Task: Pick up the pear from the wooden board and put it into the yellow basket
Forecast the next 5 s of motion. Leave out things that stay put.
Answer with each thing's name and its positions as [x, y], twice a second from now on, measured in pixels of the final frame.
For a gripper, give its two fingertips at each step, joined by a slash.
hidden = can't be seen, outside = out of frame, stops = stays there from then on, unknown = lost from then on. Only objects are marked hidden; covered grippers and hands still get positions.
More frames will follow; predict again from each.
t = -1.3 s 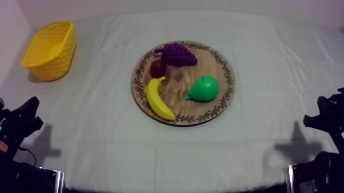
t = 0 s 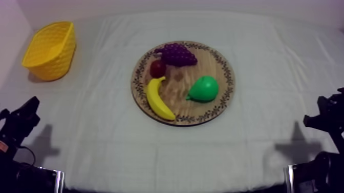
left gripper: [35, 97]/[39, 101] [26, 59]/[28, 64] [34, 18]/[35, 25] [73, 3]/[74, 14] [130, 20]/[128, 33] [178, 40]/[171, 56] [212, 56]/[201, 79] [224, 74]/[209, 91] [216, 80]/[211, 97] [209, 80]/[209, 101] [207, 80]/[208, 100]

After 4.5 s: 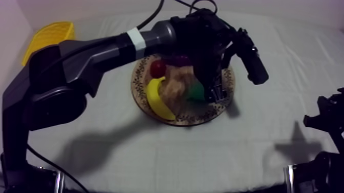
green pear: [204, 89] [203, 89] [195, 78] [154, 23] [91, 0] [49, 14] [43, 39] [47, 59] hidden hidden hidden
left gripper: [209, 80]/[209, 101] [207, 80]/[208, 100] [205, 80]/[206, 100] outside outside [33, 23]/[50, 20] [29, 22]/[50, 19] [23, 18]/[45, 16] [18, 15]/[20, 24] [18, 75]/[21, 80] [30, 102]/[33, 105]

